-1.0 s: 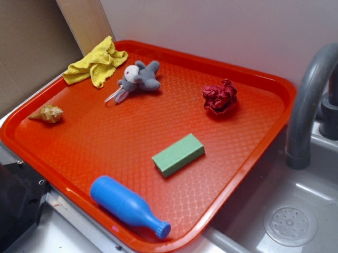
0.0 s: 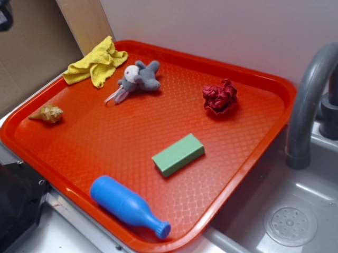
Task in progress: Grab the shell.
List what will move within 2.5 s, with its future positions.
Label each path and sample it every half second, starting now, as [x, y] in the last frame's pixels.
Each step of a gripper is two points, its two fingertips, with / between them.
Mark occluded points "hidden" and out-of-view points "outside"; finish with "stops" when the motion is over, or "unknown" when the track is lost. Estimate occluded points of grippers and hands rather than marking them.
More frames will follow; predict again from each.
tan spiral seashell: [48, 114] [48, 114] [48, 114] [48, 114] [47, 114] [50, 77]
black robot gripper: [4, 28]/[35, 0] [11, 76]/[45, 33] [23, 124]/[63, 80] [35, 128]/[66, 93] [38, 125]/[56, 104] [47, 91]/[54, 68]

